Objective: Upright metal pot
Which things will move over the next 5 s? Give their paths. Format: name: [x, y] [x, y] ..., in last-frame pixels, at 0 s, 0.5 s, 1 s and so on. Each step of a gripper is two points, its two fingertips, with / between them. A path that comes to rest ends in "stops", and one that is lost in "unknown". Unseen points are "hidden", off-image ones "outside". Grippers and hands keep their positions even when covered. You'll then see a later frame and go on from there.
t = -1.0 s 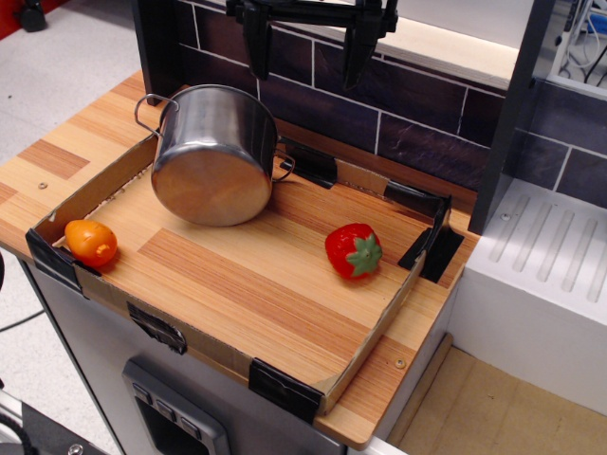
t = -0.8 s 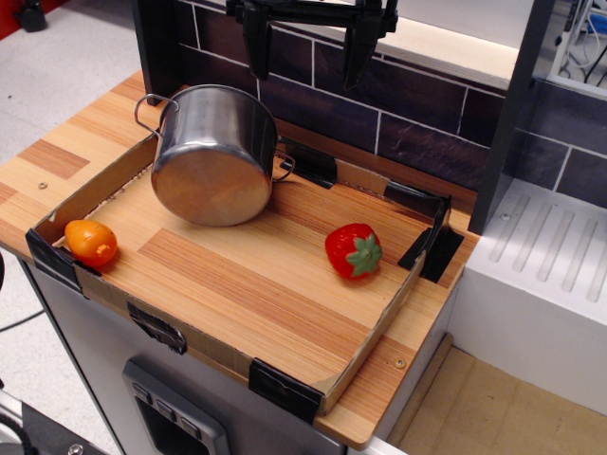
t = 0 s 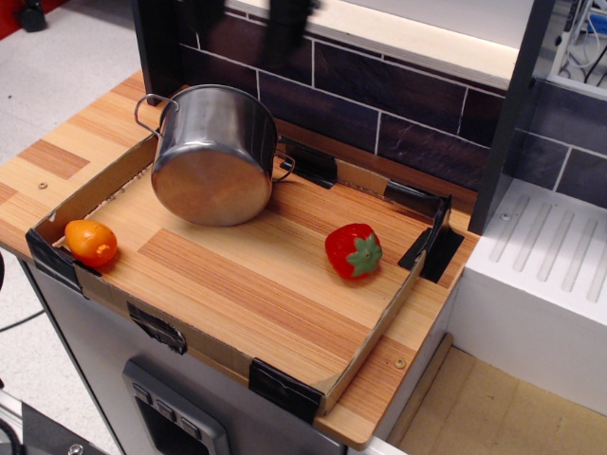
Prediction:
metal pot: [214, 155] [214, 155] [214, 155] [214, 155] [214, 155] [214, 156] [214, 157] [228, 117] [232, 83] [231, 129] [222, 157]
black robot gripper: [199, 40]/[274, 64] [160, 26]/[186, 42] [127, 76]/[144, 90] [105, 106]/[130, 119] [120, 119]/[144, 133] [129, 117]/[148, 136] [138, 114]/[152, 140] [153, 106]/[168, 138] [166, 95]/[177, 125] [162, 130]/[175, 161] [131, 129]/[159, 188]

